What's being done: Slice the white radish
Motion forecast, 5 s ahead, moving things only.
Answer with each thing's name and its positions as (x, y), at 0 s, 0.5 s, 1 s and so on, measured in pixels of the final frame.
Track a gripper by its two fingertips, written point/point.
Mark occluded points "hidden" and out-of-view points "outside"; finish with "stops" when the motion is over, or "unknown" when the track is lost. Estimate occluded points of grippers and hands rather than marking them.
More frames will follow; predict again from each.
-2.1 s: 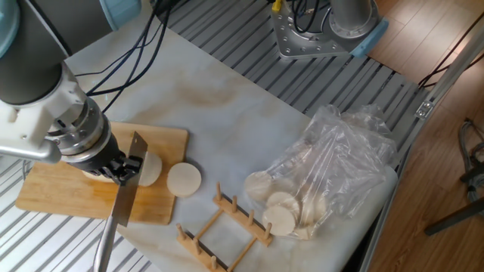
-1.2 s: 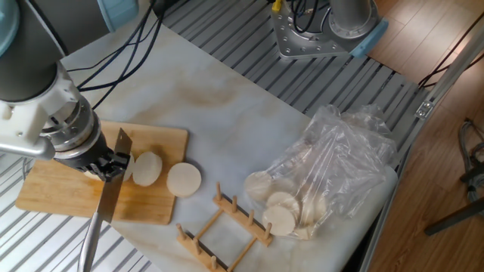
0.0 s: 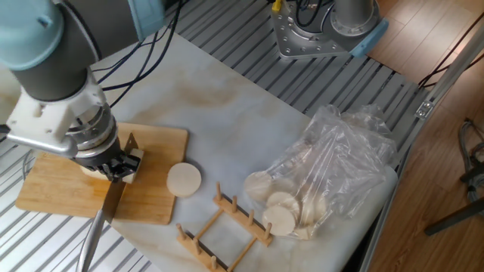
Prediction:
steel cleaver: (106, 205) (104, 205) (106, 206) (107, 210) (108, 211) (108, 200) (106, 187) (99, 181) (81, 178) (70, 177) (73, 179)
round radish slice: (184, 180) (184, 180) (185, 180) (192, 181) (197, 182) stops
round radish slice: (132, 165) (130, 165) (134, 167) (149, 177) (161, 185) stops
gripper: (117, 178)/(116, 178) (113, 176)/(112, 176) (117, 188)/(117, 188) (116, 190)/(115, 189) (115, 189)/(114, 189) (115, 180)/(115, 179) (113, 162)/(113, 162) (109, 154)/(108, 154) (93, 150)/(92, 150) (81, 146)/(80, 146) (83, 149)/(83, 148)

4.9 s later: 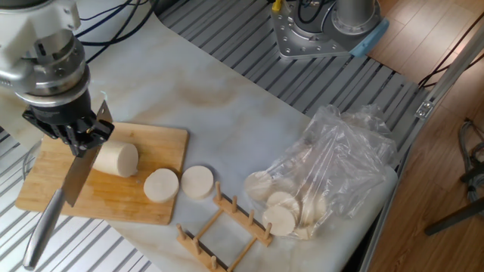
steel cleaver: (70, 180) (84, 174) (98, 172) (109, 172) (110, 175) (111, 179) (115, 179) (119, 179) (123, 178) stops
gripper: (82, 148)/(81, 148) (92, 144)/(91, 144) (105, 146)/(104, 146) (115, 149)/(115, 149) (118, 153)/(117, 152) (117, 155)/(116, 155) (119, 157)/(117, 156) (124, 158)/(122, 157) (131, 159)/(123, 157) stops

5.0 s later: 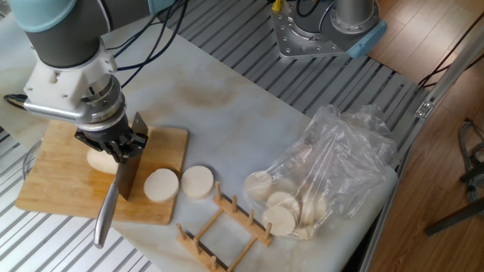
steel cleaver: (123, 175) (124, 175) (124, 175) (124, 175) (125, 175) (127, 173) (127, 171) (116, 166) (110, 163) (108, 162) (94, 156)
gripper: (128, 160)/(120, 158) (129, 163)/(122, 162) (130, 166)/(122, 165) (130, 168)/(122, 166) (131, 169)/(124, 168) (129, 168)/(128, 168) (132, 167)/(132, 167) (120, 162)/(119, 162) (113, 158)/(112, 158) (114, 158)/(113, 158) (94, 152)/(93, 152)

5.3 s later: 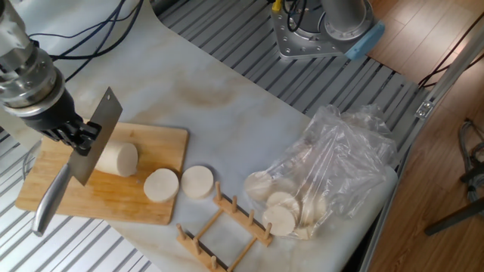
steel cleaver: (85, 152) (87, 153) (89, 155) (91, 154) (92, 153) (92, 154) (92, 154) (93, 153) (94, 153) stops
gripper: (86, 150)/(86, 150) (88, 152)/(87, 152) (90, 153)/(89, 153) (92, 152)/(92, 152) (94, 151)/(93, 151) (93, 152)/(92, 152) (92, 152)/(92, 152) (94, 151)/(93, 151) (95, 150)/(94, 150) (96, 157)/(95, 156) (97, 161)/(97, 161)

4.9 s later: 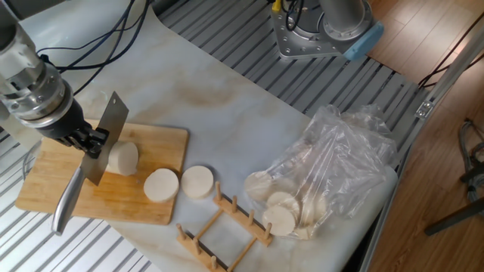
steel cleaver: (97, 154) (97, 154) (98, 153) (99, 153) (100, 153) (99, 153) (95, 156) (93, 159) (91, 164) stops
white radish: (113, 156) (113, 155) (113, 155) (114, 155) (114, 154) (113, 155) (110, 156) (107, 160) (104, 164) stops
gripper: (97, 160)/(97, 160) (98, 161)/(97, 161) (97, 157)/(96, 156) (93, 154)/(93, 153) (93, 155)/(93, 155) (93, 159)/(92, 159) (91, 163)/(90, 163) (87, 167)/(87, 167) stops

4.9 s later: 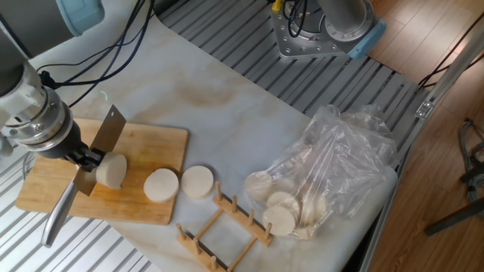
steel cleaver: (90, 166) (88, 165) (90, 168) (90, 171) (92, 175) (91, 175) (90, 176) (91, 174) (93, 172) (90, 176) (86, 180)
white radish: (102, 167) (101, 165) (103, 170) (103, 172) (104, 176) (104, 176) (103, 177) (104, 175) (105, 172) (102, 176) (99, 180)
gripper: (88, 166)/(87, 166) (89, 165)/(88, 165) (92, 171)/(91, 171) (90, 172)/(90, 171) (92, 177)/(91, 177) (90, 175)/(89, 175) (92, 176)/(91, 176) (92, 169)/(91, 169) (93, 173)/(92, 173) (91, 173)/(90, 173) (87, 179)/(86, 179)

